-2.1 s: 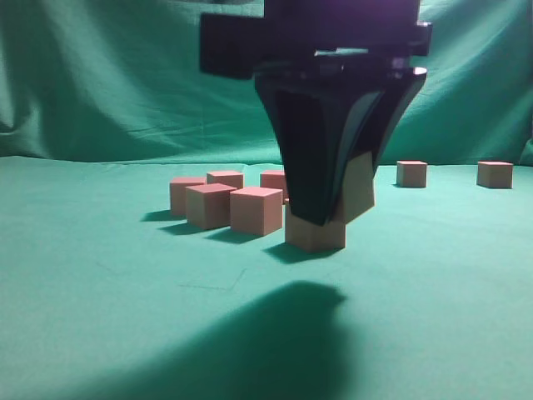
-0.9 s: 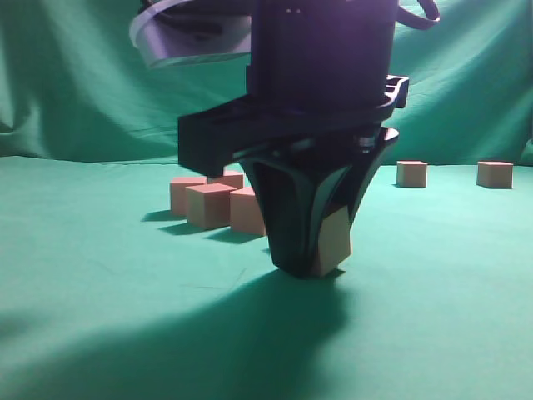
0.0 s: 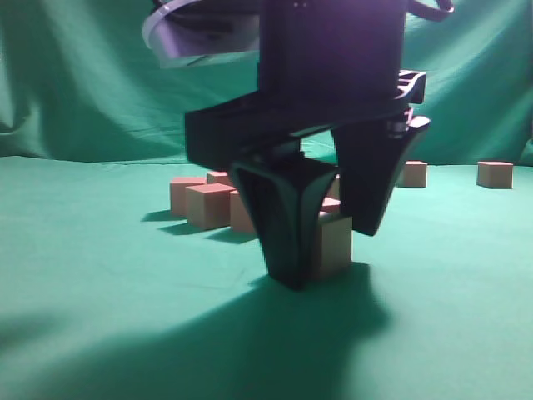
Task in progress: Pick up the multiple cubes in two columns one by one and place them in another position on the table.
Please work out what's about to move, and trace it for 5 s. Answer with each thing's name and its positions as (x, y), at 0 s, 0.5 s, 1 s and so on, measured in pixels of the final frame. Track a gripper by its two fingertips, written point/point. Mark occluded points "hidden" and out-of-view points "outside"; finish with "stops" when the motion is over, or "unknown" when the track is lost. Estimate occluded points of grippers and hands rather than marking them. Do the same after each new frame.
pink cube: (411, 173) (411, 173) (411, 173) (411, 173) (411, 173) (411, 170) (411, 167) hidden hidden (205, 63) (196, 171)
black gripper: (287, 283)/(366, 232) (362, 30)/(432, 14) outside (393, 121)/(449, 117) (391, 155)/(445, 152) (391, 177)/(433, 175) (393, 176)/(425, 173) outside outside outside (151, 208)/(209, 183)

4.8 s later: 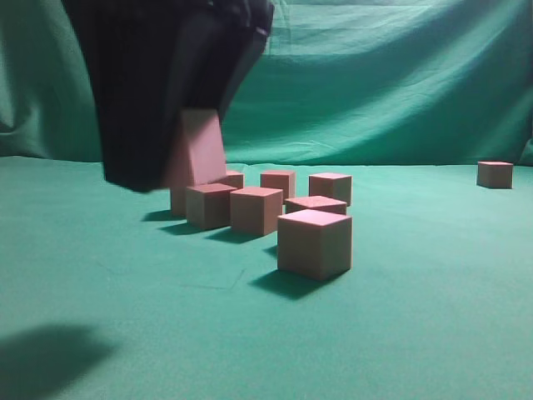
pink cube: (187, 149) (210, 202) (219, 227) (215, 246) (220, 252) stops
black gripper: (136, 187)/(200, 162) (172, 239)/(223, 213) (182, 264)/(230, 238) (178, 283)/(226, 256) (177, 287)/(227, 258) (141, 230)/(230, 182) outside outside (482, 118)/(531, 114) (480, 149)/(531, 145) (480, 178)/(523, 175)

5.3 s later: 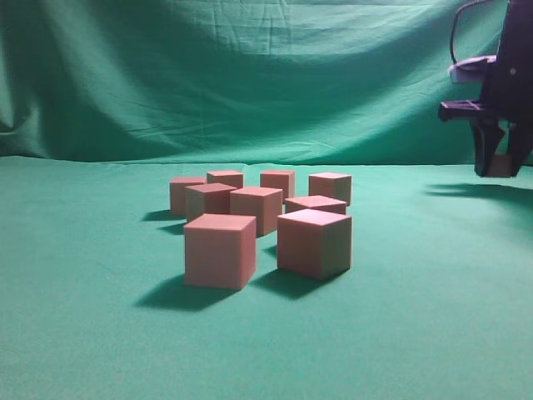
pink cube: (496, 165) (426, 0) hidden (103, 2) (107, 156) (119, 208) (132, 233) (135, 239) stops
black gripper: (481, 175)/(513, 175) outside outside (67, 17)/(151, 20) (75, 183)/(150, 176) (90, 238)/(160, 225) (107, 264)/(172, 246) (77, 284)/(192, 245) outside outside outside

